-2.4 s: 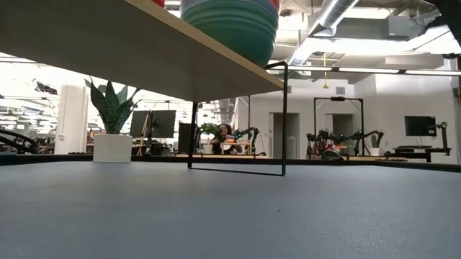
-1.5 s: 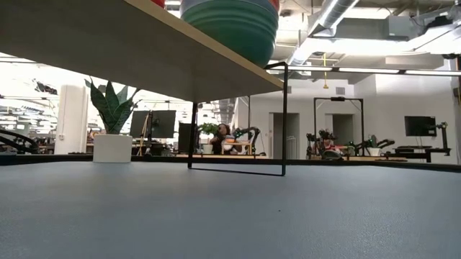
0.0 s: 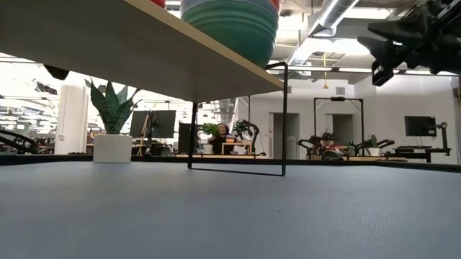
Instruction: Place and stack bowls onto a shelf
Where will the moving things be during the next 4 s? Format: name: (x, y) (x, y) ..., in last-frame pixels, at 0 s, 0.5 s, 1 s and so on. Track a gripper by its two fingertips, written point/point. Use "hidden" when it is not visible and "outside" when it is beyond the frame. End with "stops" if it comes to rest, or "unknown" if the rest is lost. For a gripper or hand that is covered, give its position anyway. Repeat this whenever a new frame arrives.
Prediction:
left gripper: (94, 58)/(88, 47) (107, 83)/(102, 76) (109, 83)/(104, 77) (109, 82)/(104, 75) (111, 82)/(106, 76) stops
right gripper: (357, 39)/(367, 27) (356, 52)/(366, 39) (357, 59)/(368, 48) (358, 67)/(369, 57) (359, 76)/(370, 66) (360, 86)/(370, 75) stops

